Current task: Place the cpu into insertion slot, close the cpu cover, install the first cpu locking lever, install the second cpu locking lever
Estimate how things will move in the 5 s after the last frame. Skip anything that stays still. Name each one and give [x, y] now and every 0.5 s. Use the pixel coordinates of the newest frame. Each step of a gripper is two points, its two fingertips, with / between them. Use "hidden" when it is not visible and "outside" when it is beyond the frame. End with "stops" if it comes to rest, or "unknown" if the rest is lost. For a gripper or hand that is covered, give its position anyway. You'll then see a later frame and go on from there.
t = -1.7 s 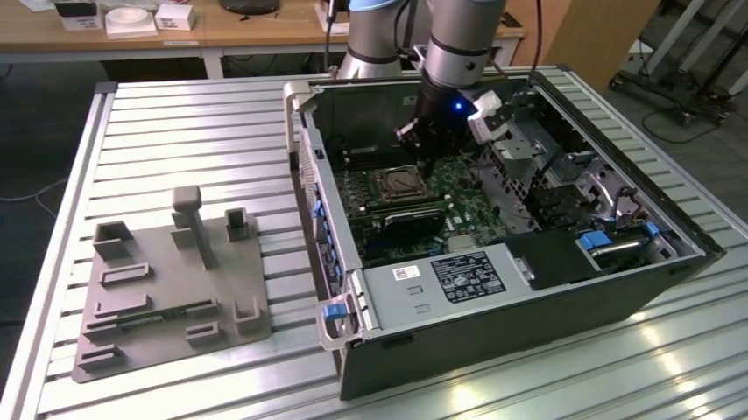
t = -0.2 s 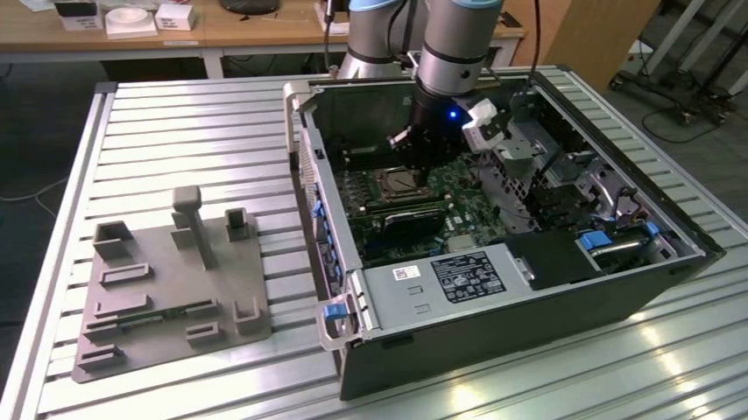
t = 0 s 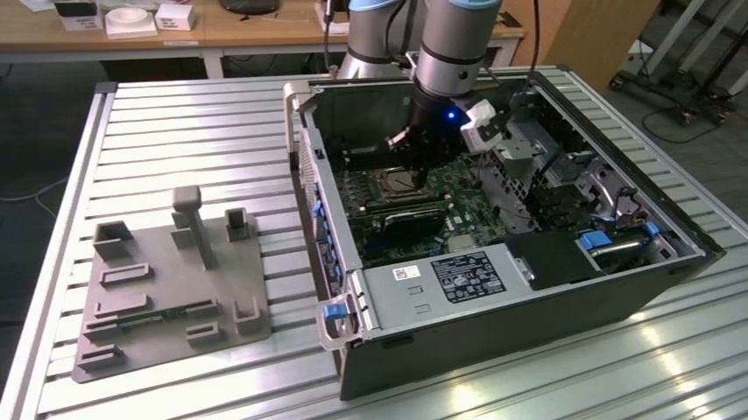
metal cpu locking lever: [422, 188] [419, 189] [418, 189] [417, 190] [415, 191] [413, 192] [411, 194] stops
gripper: [417, 185]/[417, 185] [412, 187]/[412, 187] [410, 188]/[410, 188] [408, 189]/[408, 189] [404, 190]/[404, 190] [400, 192]/[399, 192] [396, 195]/[395, 195] [392, 198]/[392, 198] stops

